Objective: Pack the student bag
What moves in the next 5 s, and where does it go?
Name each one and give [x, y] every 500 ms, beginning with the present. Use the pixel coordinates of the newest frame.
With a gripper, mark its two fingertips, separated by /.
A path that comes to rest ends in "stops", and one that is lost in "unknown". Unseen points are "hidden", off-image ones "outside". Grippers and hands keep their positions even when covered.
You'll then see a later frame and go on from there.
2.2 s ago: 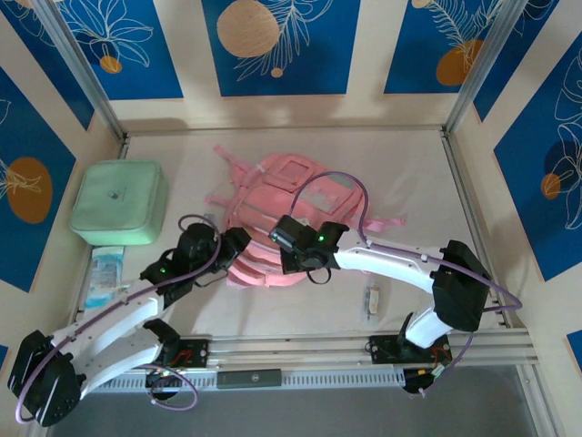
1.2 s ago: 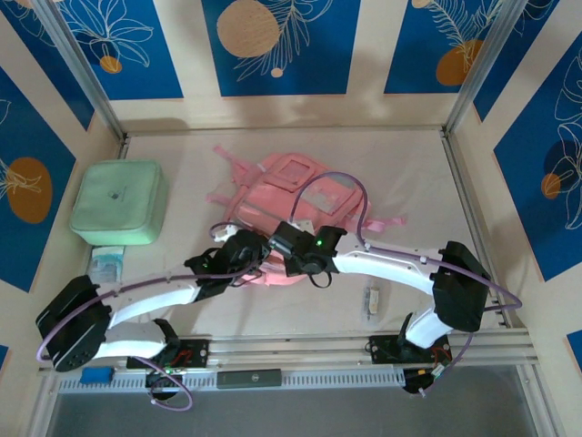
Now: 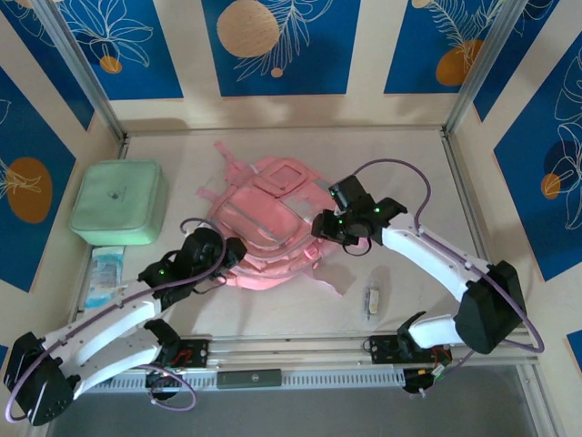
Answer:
pink backpack: [271, 221] [271, 221] [275, 218] [283, 215] stops
robot's left gripper: [236, 251]/[243, 245] [262, 251]/[273, 246] [256, 245]/[275, 237] [253, 226]/[273, 218] [264, 243]/[286, 236] [258, 239]/[283, 233] [250, 236]/[278, 230] [257, 235]/[275, 233] [275, 234]/[285, 231] [269, 234]/[282, 228] [269, 232]/[273, 230]
robot's right gripper: [317, 231]/[330, 234] [297, 220]/[304, 224] [296, 221]/[296, 221] [299, 218]/[299, 218] stops

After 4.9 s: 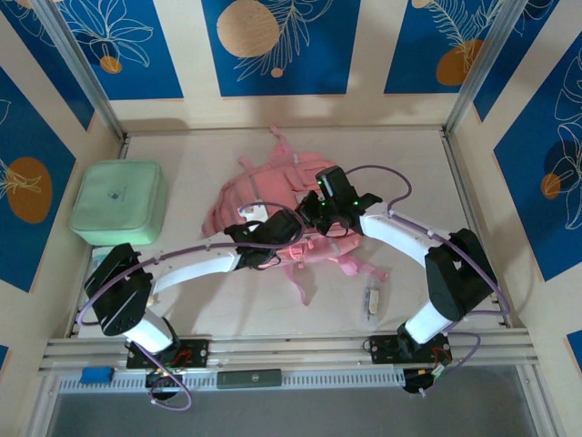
pink backpack: [283, 212] [279, 212] [275, 211] [272, 211] [271, 212] [283, 217] [282, 217] [276, 215] [274, 220] [282, 215] [284, 213]
robot's left gripper: [269, 233]/[275, 230] [259, 224]/[259, 224] [271, 240]/[271, 240] [279, 243]/[280, 243] [278, 244]/[279, 244] [268, 241]/[269, 241] [271, 245]/[272, 245] [266, 246]/[267, 246] [278, 249]/[278, 249] [248, 239]/[249, 239] [252, 239]/[252, 239]
robot's right gripper: [297, 216]/[297, 216] [297, 208]/[297, 208] [297, 198]/[297, 198] [295, 206]/[305, 213] [284, 223]/[285, 224] [310, 213]/[310, 213] [301, 215]/[314, 225] [285, 232]/[287, 233] [303, 225]/[304, 225] [314, 213]/[315, 214] [315, 208]/[316, 208]

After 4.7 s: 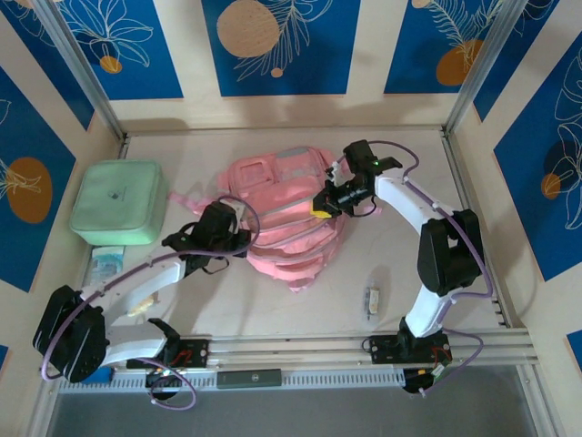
small clear stationery packet: [372, 300] [372, 300] [372, 300] [372, 300] [372, 300] [368, 299] [361, 298] [356, 294] [357, 292] [360, 278] [359, 261]
robot's left gripper: [246, 237]/[247, 237] [253, 239]/[254, 239] [246, 254]/[265, 255] [269, 276]/[294, 282] [271, 270]/[299, 276] [266, 269]/[294, 274] [262, 267]/[291, 272] [258, 267]/[287, 272] [257, 268]/[286, 273] [251, 236]/[283, 246] [272, 212]/[296, 236]
robot's right gripper: [314, 212]/[315, 213] [315, 203]/[324, 207] [331, 218]/[358, 225] [360, 271]/[394, 283] [362, 294]/[395, 310] [351, 292]/[382, 308] [343, 286]/[373, 296] [343, 294]/[365, 303] [347, 295]/[361, 301] [352, 282]/[365, 288] [352, 263]/[365, 268]

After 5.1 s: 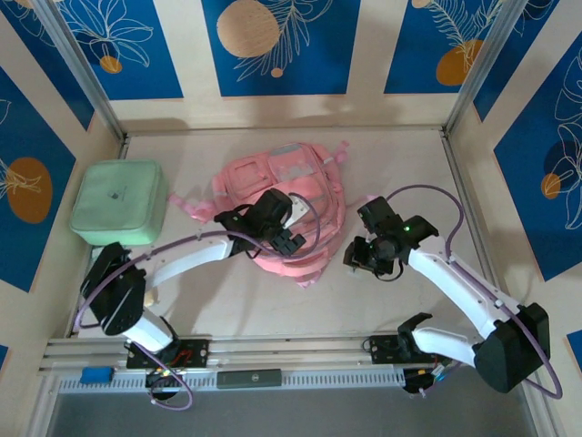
small clear stationery packet: [358, 259] [356, 254] [354, 250] [354, 249] [354, 249] [354, 249] [341, 238] [316, 218] [306, 211] [299, 208] hidden
robot's left gripper: [275, 211]/[297, 236] [281, 206]/[294, 226] [275, 202]/[289, 225] [262, 202]/[279, 225] [262, 200]/[280, 224] [265, 194]/[275, 206] [273, 196]/[274, 196] [285, 202]/[286, 202] stops
robot's right gripper: [352, 262]/[365, 266] [348, 258]/[360, 261] [347, 256]/[360, 259] [347, 256]/[360, 258] [346, 254]/[359, 257] [346, 254]/[359, 257] [337, 248]/[350, 250] [308, 212]/[320, 215] [299, 208]/[317, 214] [298, 209]/[302, 211] [299, 203]/[302, 205]

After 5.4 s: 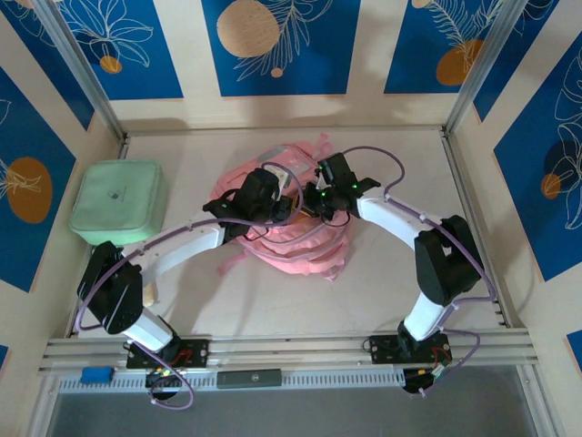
robot's left gripper: [288, 203]/[289, 203] [284, 204]/[298, 208] [244, 218]/[260, 215] [238, 217]/[251, 210] [234, 220]/[246, 212] [232, 223]/[243, 214] [235, 223]/[246, 215] [257, 226]/[264, 218] [269, 227]/[270, 226] [251, 222]/[251, 221] [255, 222]/[260, 218]
robot's right gripper: [298, 208]/[298, 208] [309, 215]/[312, 216] [293, 243]/[304, 243] [271, 242]/[286, 244] [270, 239]/[283, 243] [278, 238]/[282, 239] [278, 243]/[282, 243] [283, 239]/[283, 239] [286, 241]/[286, 241] [307, 232]/[307, 232] [318, 227]/[318, 227]

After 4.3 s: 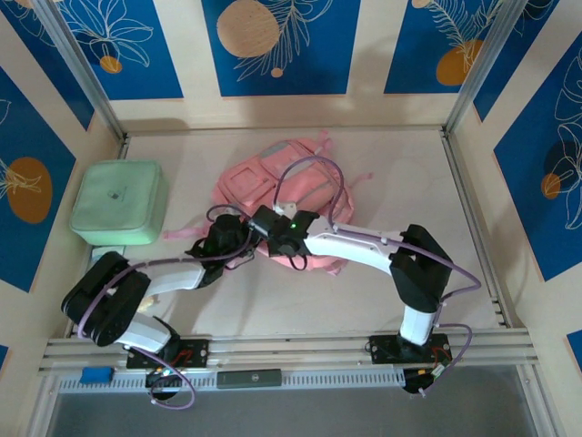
pink backpack: [286, 204] [290, 201] [294, 197] [296, 195] [295, 195] [288, 201] [281, 208] stops
robot's left gripper: [266, 225]/[266, 224] [240, 218]/[240, 217] [280, 235]/[287, 227] [296, 228]/[302, 218] [297, 223]/[297, 223] [275, 223]/[276, 222] [232, 206]/[232, 205] [241, 228]/[250, 216] [252, 220]/[253, 219] [242, 219]/[249, 214] [163, 213]/[197, 203]
robot's right gripper: [289, 238]/[289, 238] [323, 224]/[323, 224] [318, 227]/[318, 227] [320, 230]/[320, 230] [320, 228]/[320, 228] [332, 214]/[332, 214] [306, 228]/[306, 228] [294, 237]/[294, 237] [297, 238]/[297, 238] [306, 222]/[311, 221] [370, 209]/[398, 215]

